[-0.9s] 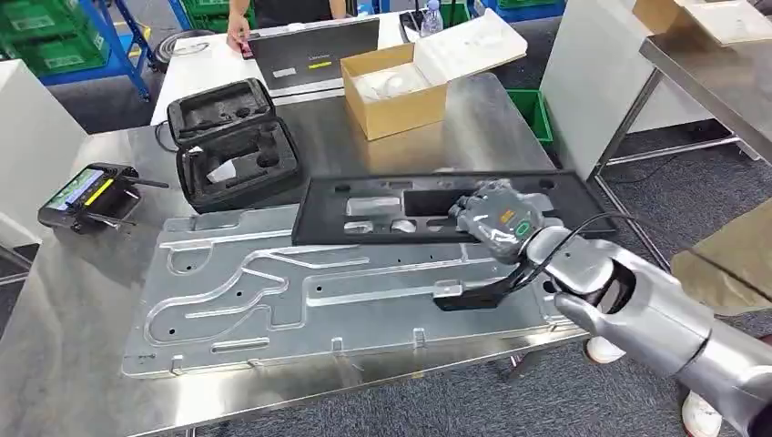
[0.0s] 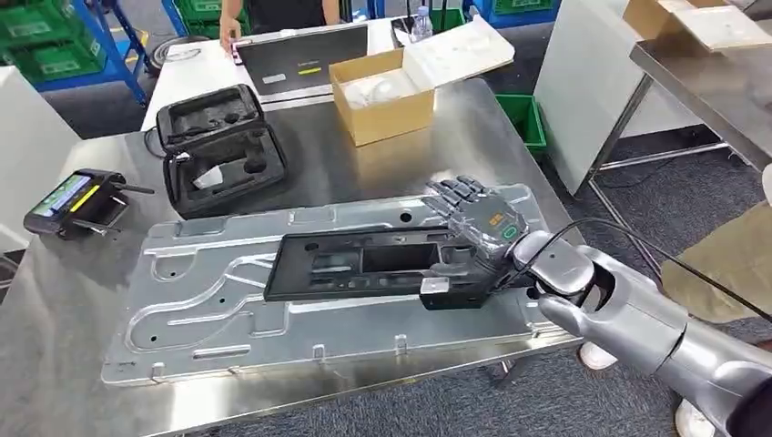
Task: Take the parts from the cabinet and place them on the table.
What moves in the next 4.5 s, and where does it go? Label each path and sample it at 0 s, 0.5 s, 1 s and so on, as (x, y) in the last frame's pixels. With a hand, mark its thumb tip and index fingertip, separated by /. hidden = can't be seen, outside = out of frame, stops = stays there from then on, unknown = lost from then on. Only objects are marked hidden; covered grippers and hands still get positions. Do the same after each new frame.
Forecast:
black plastic panel: (385, 263) (399, 252) (390, 239) (399, 223) (406, 206) (407, 191) (402, 176) (400, 157) (398, 142) (390, 135)
right robot hand: (432, 267)/(423, 199) (439, 243)/(439, 170) (448, 237)/(450, 163) (458, 229)/(460, 155) (478, 237)/(485, 163) (519, 273)/(531, 205) (567, 337)/(555, 268) (542, 369)/(545, 324) outside outside
human hand on the left: (238, 40)/(229, 51) (246, 39)/(239, 50) (252, 34)/(240, 45) (252, 29)/(243, 40) (255, 24)/(247, 34) (260, 16)/(252, 27) (262, 18)/(253, 28) (257, 6)/(249, 15) (259, 2)/(252, 11) outside
human hand on the right: outside outside outside outside outside outside (615, 83)/(600, 87) (630, 133)/(620, 127) (638, 138)/(626, 131) (631, 128)/(618, 122)

